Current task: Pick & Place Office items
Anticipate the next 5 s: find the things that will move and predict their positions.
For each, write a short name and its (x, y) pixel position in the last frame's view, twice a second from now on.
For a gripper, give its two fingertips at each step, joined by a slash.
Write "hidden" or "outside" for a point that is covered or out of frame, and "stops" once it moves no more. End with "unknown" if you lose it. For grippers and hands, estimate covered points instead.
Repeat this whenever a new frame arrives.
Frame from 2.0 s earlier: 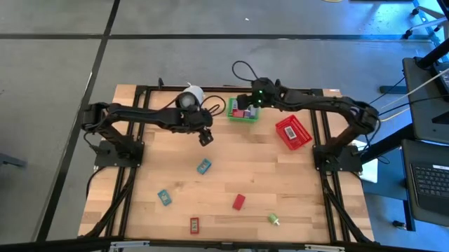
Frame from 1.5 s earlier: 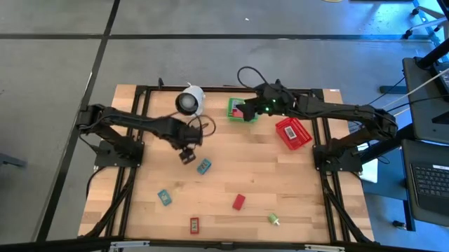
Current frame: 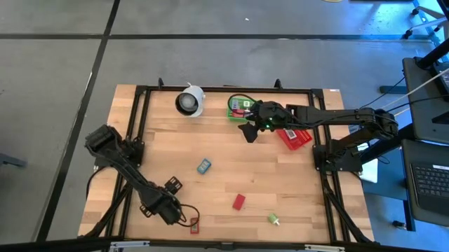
teal eraser: hidden hidden hidden hidden (242, 140) (239, 130) (235, 118) (232, 105) (232, 105) (233, 108) (233, 109)
robot's left gripper: (170, 191)/(160, 200) (165, 195)/(161, 200) (184, 177)/(182, 184) (205, 147)/(206, 154) (238, 140)/(242, 147) (236, 109)/(239, 116) (233, 106)/(234, 114) (232, 105)/(233, 113) (233, 105)/(235, 113) (235, 108)/(236, 117) (235, 110)/(235, 118)
robot's right gripper: (239, 126)/(246, 119) (239, 126)/(246, 119) (236, 130)/(242, 123) (235, 134)/(239, 127) (258, 131)/(256, 119) (254, 128)/(254, 113) (252, 117)/(255, 103) (234, 113)/(239, 99) (231, 114)/(235, 100) (229, 115)/(230, 100) (225, 115)/(226, 105)

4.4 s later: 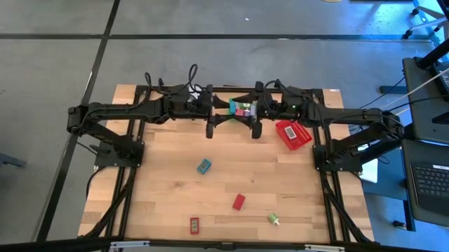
teal eraser: (233, 107) (233, 109) (233, 109) (248, 107) (264, 106) hidden (287, 130) stops
robot's left gripper: (235, 107)/(236, 115) (235, 110)/(235, 118) (235, 108)/(235, 119) (228, 101)/(232, 112) (223, 102)/(227, 112) (222, 105)/(226, 115) (219, 105)/(224, 115) (212, 114)/(216, 123) (199, 118)/(206, 126) (201, 149)/(209, 158) (199, 159)/(208, 166)
robot's right gripper: (231, 115)/(232, 100) (225, 117)/(226, 104) (225, 112)/(226, 105) (235, 104)/(237, 97) (263, 108)/(267, 103) (280, 121)/(285, 118) (285, 127)/(291, 125) (281, 129)/(291, 126) (267, 123)/(275, 118) stops

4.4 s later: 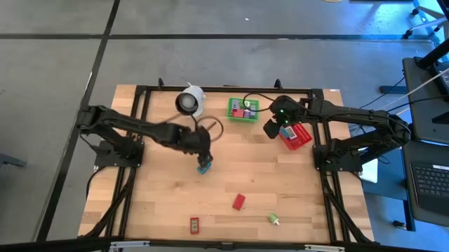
teal eraser: (204, 166) hidden hidden hidden hidden (240, 133) (240, 126) (231, 122) (234, 118) (240, 117) (242, 115)
robot's left gripper: (202, 144)/(209, 153) (199, 157)/(208, 165) (200, 160)/(208, 167) (202, 163)/(206, 166) (221, 157)/(223, 159) (244, 129)/(245, 132) (242, 127)/(243, 130) (231, 122)/(232, 125) (235, 118)/(236, 121) (241, 118)/(241, 121) (243, 117)/(243, 120)
robot's right gripper: (266, 125)/(273, 118) (266, 125)/(272, 118) (265, 125)/(271, 117) (265, 125)/(271, 117) (264, 124)/(270, 117) (262, 124)/(269, 117) (254, 125)/(259, 116) (241, 126)/(243, 116) (238, 122)/(241, 111) (238, 120)/(239, 109) (238, 118)/(239, 112)

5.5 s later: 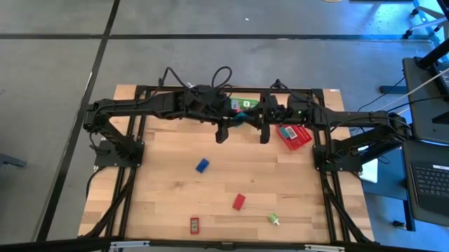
teal eraser: (241, 118) (242, 122) hidden hidden hidden hidden (291, 129) stops
dark blue eraser: (202, 166) (202, 166) (202, 166) (202, 166) (202, 166) (202, 166) (202, 166) hidden hidden hidden (229, 137)
robot's left gripper: (242, 117)/(243, 122) (231, 100)/(234, 111) (199, 100)/(205, 109) (175, 110)/(181, 117) (175, 118)/(179, 123) (179, 125)/(185, 129) (199, 141)/(204, 145) (200, 151)/(208, 159) (197, 164)/(206, 171) (200, 167)/(206, 170) (226, 144)/(231, 150)
robot's right gripper: (238, 118)/(238, 115) (241, 120)/(241, 117) (263, 129)/(264, 127) (288, 125)/(289, 123) (293, 128)/(295, 126) (291, 127)/(295, 124) (284, 121)/(292, 116) (274, 116)/(282, 110) (273, 119)/(280, 112) (271, 118)/(278, 111) (269, 116)/(277, 109)

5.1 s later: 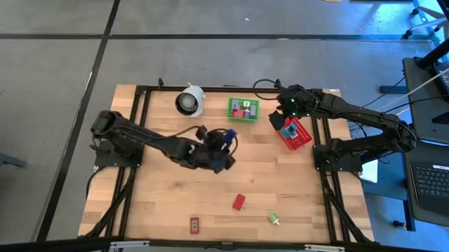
dark blue eraser: (229, 137) (224, 120) (224, 108) (237, 113) (239, 113) (241, 114) (243, 114) (248, 115) hidden hidden hidden
robot's left gripper: (226, 136)/(231, 142) (221, 116)/(227, 122) (221, 108)/(227, 113) (234, 111)/(239, 117) (234, 111)/(240, 117) (237, 113)/(242, 120) (236, 111)/(243, 120) (230, 116)/(240, 126) (227, 134)/(235, 143) (223, 146)/(232, 154) (222, 152)/(232, 159)
robot's right gripper: (269, 116)/(277, 109) (258, 114)/(265, 107) (244, 119)/(246, 109) (235, 121)/(237, 110) (235, 118)/(238, 108) (235, 115)/(238, 109) (236, 113)/(237, 111) (247, 114)/(249, 112) (277, 125)/(279, 124) (292, 130)/(294, 128) (292, 131)/(294, 129)

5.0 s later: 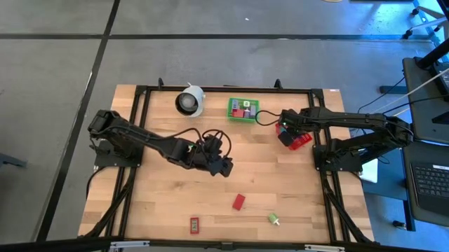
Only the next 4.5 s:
red eraser with label: (194, 225) (194, 225) (194, 225) hidden hidden hidden hidden (227, 141) (229, 110) (230, 94)
robot's left gripper: (222, 152)/(232, 159) (220, 167)/(229, 174) (203, 212)/(213, 217) (189, 219)/(201, 221) (188, 219)/(200, 220) (193, 215)/(199, 215) (212, 181)/(218, 183) (226, 136)/(232, 140) (227, 100)/(232, 106) (227, 85)/(232, 91)
robot's right gripper: (292, 131)/(294, 129) (289, 130)/(295, 124) (287, 129)/(295, 121) (282, 128)/(290, 120) (281, 130)/(289, 122) (280, 129)/(288, 121) (277, 129)/(284, 121) (273, 134)/(280, 127) (248, 129)/(251, 120) (242, 113)/(247, 100)

